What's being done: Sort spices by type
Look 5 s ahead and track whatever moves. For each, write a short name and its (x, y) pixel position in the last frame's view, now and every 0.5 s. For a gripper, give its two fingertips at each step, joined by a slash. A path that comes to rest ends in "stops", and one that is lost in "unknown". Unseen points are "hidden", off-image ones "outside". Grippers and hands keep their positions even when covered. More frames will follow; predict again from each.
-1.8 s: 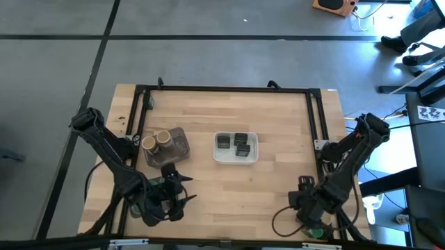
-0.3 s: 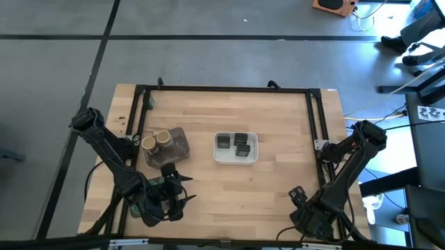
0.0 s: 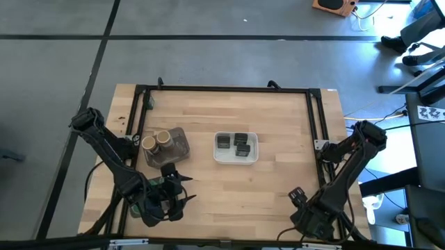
robot's left gripper: (193, 179)/(196, 195) (193, 179)/(196, 195) (193, 179)/(196, 195) (193, 178)/(197, 193) (192, 178)/(195, 194) (184, 167)/(188, 182) (194, 172)/(195, 186) (195, 170)/(196, 184) (196, 170)/(197, 184) (203, 174)/(203, 189) (212, 183)/(213, 197)
robot's right gripper: (310, 224)/(299, 209) (308, 222)/(297, 208) (301, 218)/(296, 208) (292, 210)/(290, 204) (252, 182)/(251, 175) (228, 158)/(228, 152) (229, 154)/(229, 149) (228, 157)/(228, 148) (233, 164)/(232, 152) (251, 191)/(250, 178) (277, 189)/(283, 170)

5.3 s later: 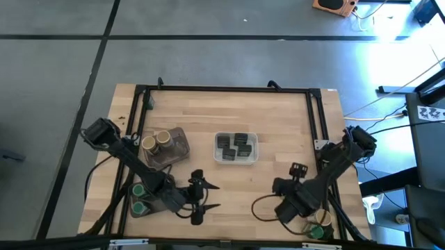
robot's left gripper: (220, 189)/(220, 204) (228, 202)/(228, 218) (229, 203)/(229, 220) (228, 205)/(228, 221) (228, 205)/(228, 221) (228, 205)/(228, 221) (228, 205)/(228, 221) (223, 199)/(223, 216) (216, 195)/(216, 210) (215, 193)/(215, 209) (216, 191)/(216, 206)
robot's right gripper: (287, 192)/(292, 175) (296, 205)/(300, 187) (311, 221)/(317, 204) (322, 223)/(328, 205) (323, 221)/(329, 204) (323, 219)/(327, 202) (312, 213)/(316, 198) (285, 206)/(288, 193) (267, 196)/(269, 182) (260, 194)/(262, 180) (254, 195)/(257, 176)

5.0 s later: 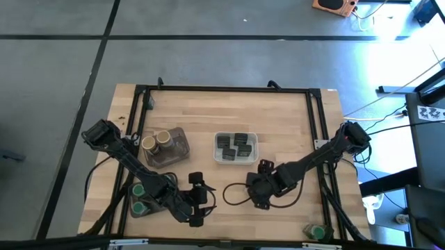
tan-lidded spice jar: hidden hidden hidden (252, 184) (252, 184) (252, 184) (245, 184) (207, 174) (183, 151) (179, 147) (179, 147)
robot's left gripper: (216, 191)/(216, 206) (216, 190)/(216, 205) (234, 179)/(235, 198) (253, 172)/(255, 190) (255, 176)/(256, 194) (257, 176)/(258, 192) (251, 178)/(252, 191) (211, 168)/(216, 182) (180, 140)/(189, 149) (174, 139)/(183, 147) (177, 140)/(186, 147)
robot's right gripper: (254, 195)/(257, 176) (261, 195)/(265, 176) (271, 195)/(275, 176) (271, 193)/(277, 177) (270, 192)/(277, 176) (267, 190)/(274, 175) (266, 191)/(274, 175) (265, 189)/(272, 173) (263, 186)/(271, 171) (261, 184)/(270, 169) (260, 182)/(270, 168)

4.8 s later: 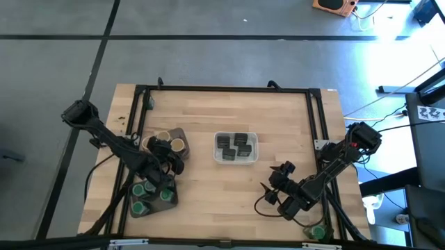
robot's left gripper: (177, 142)/(186, 149) (178, 141)/(187, 149) (178, 141)/(187, 149) (180, 141)/(190, 155) (201, 166)/(204, 186) (226, 193)/(229, 214) (230, 195)/(233, 217) (230, 194)/(233, 215) (230, 193)/(234, 214) (219, 194)/(221, 216) (207, 191)/(211, 210)
robot's right gripper: (261, 182)/(270, 168) (260, 183)/(269, 168) (260, 186)/(269, 171) (260, 188)/(269, 173) (273, 213)/(277, 193) (303, 231)/(306, 211) (316, 237)/(324, 219) (313, 240)/(321, 223) (308, 231)/(312, 221) (280, 219)/(282, 209) (252, 202)/(254, 192)

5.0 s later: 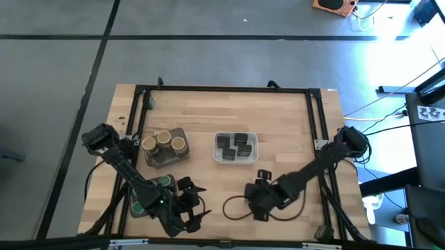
green-lidded spice jar: hidden hidden (252, 198) (252, 198) (252, 198) (252, 198) (251, 198) (240, 211) (204, 222) (161, 217) (156, 202)
robot's left gripper: (207, 191)/(211, 210) (207, 190)/(212, 209) (209, 186)/(215, 205) (226, 189)/(229, 209) (247, 186)/(247, 206) (257, 188)/(255, 207) (258, 194)/(257, 203) (251, 212)/(249, 222) (211, 216)/(212, 227) (165, 211)/(169, 220) (158, 196)/(162, 205)
robot's right gripper: (252, 202)/(254, 192) (248, 203)/(249, 187) (267, 205)/(268, 186) (278, 199)/(284, 182) (275, 195)/(281, 180) (275, 194)/(281, 180) (274, 193)/(280, 178) stops

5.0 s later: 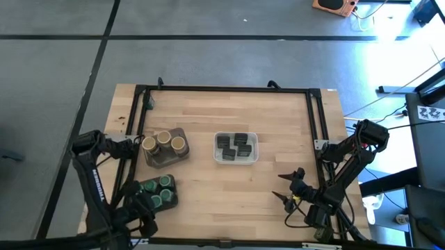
green-lidded spice jar: (156, 202) (157, 203) hidden hidden hidden (148, 206) (148, 206) (148, 206) (148, 206) hidden hidden
robot's left gripper: (158, 196)/(162, 205) (160, 197)/(163, 206) (155, 196)/(162, 210) (163, 191)/(169, 207) (197, 195)/(201, 213) (216, 192)/(220, 209) (219, 192)/(224, 209) (219, 192)/(224, 209) (219, 191)/(225, 207) (207, 187)/(210, 205) (188, 174)/(189, 192)
robot's right gripper: (272, 192)/(278, 176) (272, 192)/(278, 177) (272, 194)/(278, 179) (273, 199)/(278, 184) (302, 219)/(302, 199) (324, 233)/(320, 212) (333, 244)/(324, 224) (328, 239)/(320, 220) (319, 229)/(317, 223) (285, 205)/(284, 199) (253, 168)/(253, 162)

